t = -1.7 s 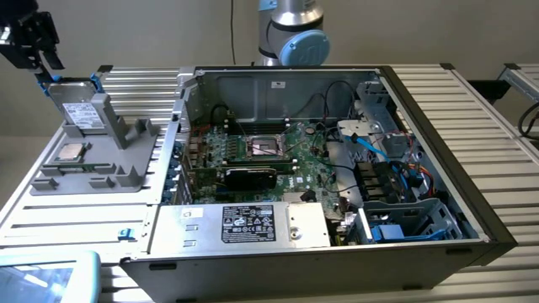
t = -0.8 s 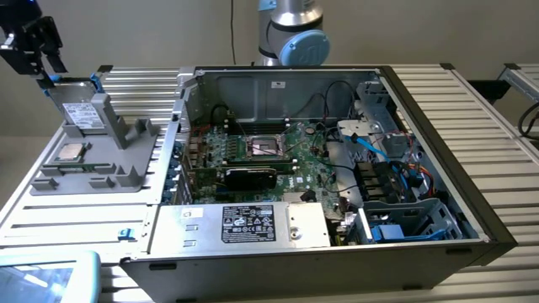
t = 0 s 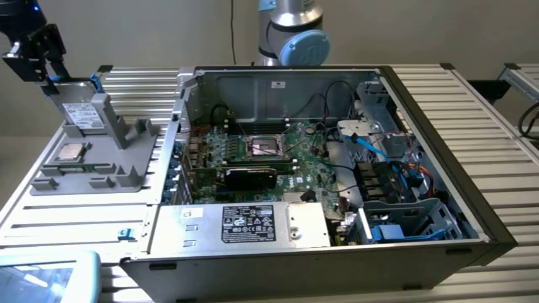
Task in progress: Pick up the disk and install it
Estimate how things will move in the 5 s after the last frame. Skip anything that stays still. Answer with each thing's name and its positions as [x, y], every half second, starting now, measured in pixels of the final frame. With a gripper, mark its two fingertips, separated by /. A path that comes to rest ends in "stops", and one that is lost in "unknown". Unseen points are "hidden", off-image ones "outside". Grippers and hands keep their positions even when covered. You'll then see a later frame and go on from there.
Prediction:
gripper: [67, 82]/[56, 97] [69, 86]/[58, 100] [69, 87]/[59, 102] [69, 88]/[59, 103] [70, 89]/[60, 104] stops

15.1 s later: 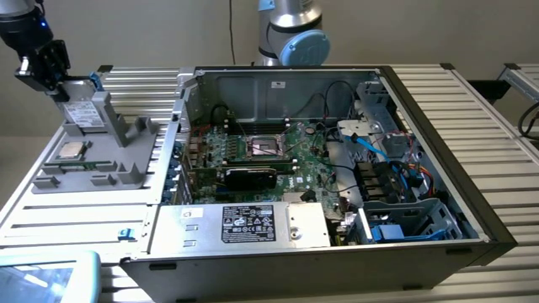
hard disk in blue caddy: [79, 104] [79, 103] [78, 102] [77, 99] [74, 94] [70, 88] [67, 82] [62, 73] [57, 64] [54, 55] [54, 48]
gripper: [71, 95]/[66, 103] [71, 95]/[66, 103] [71, 94]/[66, 102] [69, 91]/[64, 99] [66, 87]/[60, 94] [63, 81]/[57, 89] [58, 73]/[51, 80] [52, 63]/[45, 71] [45, 53]/[38, 60] [42, 44]/[35, 52] [42, 37]/[34, 44]

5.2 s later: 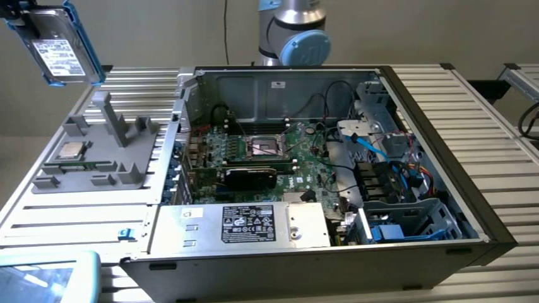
hard disk in blue caddy: [55, 45] [58, 41] [61, 37] [65, 35] [68, 32] [72, 29] [76, 27] [81, 25] [86, 23] [92, 21] [97, 20]
gripper: [42, 34]/[35, 41] [46, 29]/[38, 36] [49, 25]/[42, 32] [52, 22]/[44, 29] [55, 20]/[47, 27] [58, 17]/[50, 23] [62, 13]/[54, 20] [66, 10]/[59, 17] [71, 8]/[64, 14] [76, 6]/[69, 13] [80, 5]/[73, 12]

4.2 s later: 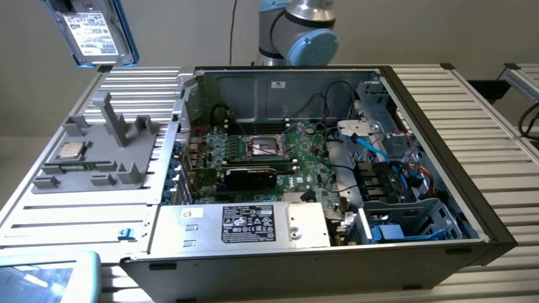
hard disk in blue caddy: [88, 22] [94, 21] [99, 20] [105, 19] [110, 18] [115, 18] [120, 17] [125, 17] [132, 18] [140, 20] [148, 22]
gripper: [73, 7]/[66, 14] [78, 6]/[71, 12] [82, 5]/[75, 12] [87, 4]/[80, 11] [92, 2]/[85, 9] [98, 1]/[91, 8] outside/[95, 6] outside/[99, 5] outside/[105, 7] [119, 1]/[112, 9] [126, 3]/[120, 10]

